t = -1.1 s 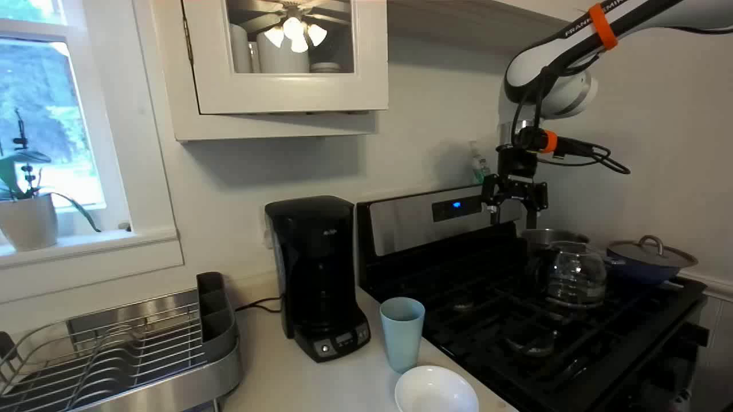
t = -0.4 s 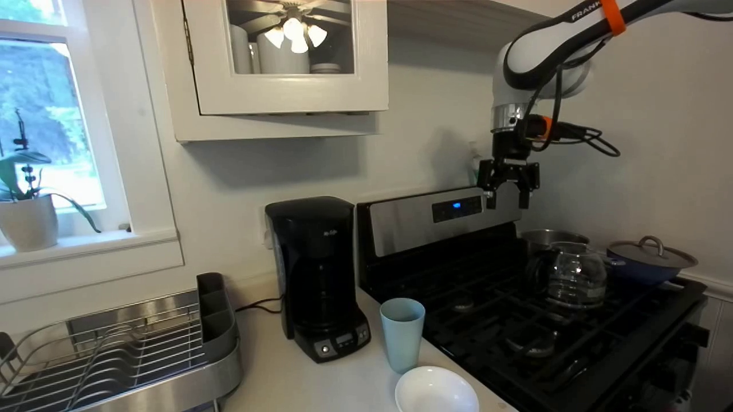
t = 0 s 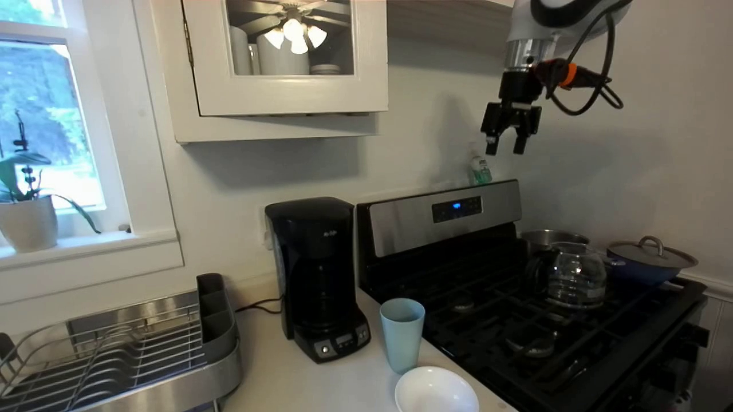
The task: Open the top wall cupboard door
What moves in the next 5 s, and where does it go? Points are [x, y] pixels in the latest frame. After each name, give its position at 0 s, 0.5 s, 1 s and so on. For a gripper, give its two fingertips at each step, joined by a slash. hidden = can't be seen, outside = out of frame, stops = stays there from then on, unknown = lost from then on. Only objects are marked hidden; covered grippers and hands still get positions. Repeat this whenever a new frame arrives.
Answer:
gripper: [518, 152]/[492, 154] [499, 119]/[484, 119] [471, 112]/[466, 109] [461, 110]/[459, 107] [429, 88]/[431, 88] [395, 67]/[397, 66] [379, 68]/[379, 68] [374, 66]/[374, 66] [367, 50]/[367, 50] [348, 41]/[348, 41] [336, 32]/[337, 32]

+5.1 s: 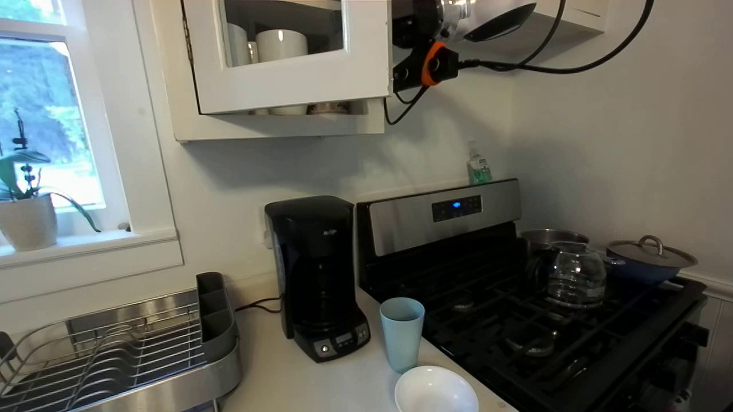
white cupboard door with glass pane: [290, 50] [285, 49] [283, 49] [283, 49] [277, 48] [269, 47] [258, 46] [246, 45] [235, 45] stops
gripper: [335, 27]/[335, 27] [320, 4]/[320, 3] [309, 8]/[310, 7] [318, 3]/[318, 3] [315, 2]/[315, 2] outside outside outside outside [482, 68]/[477, 27] [569, 86]/[554, 39]

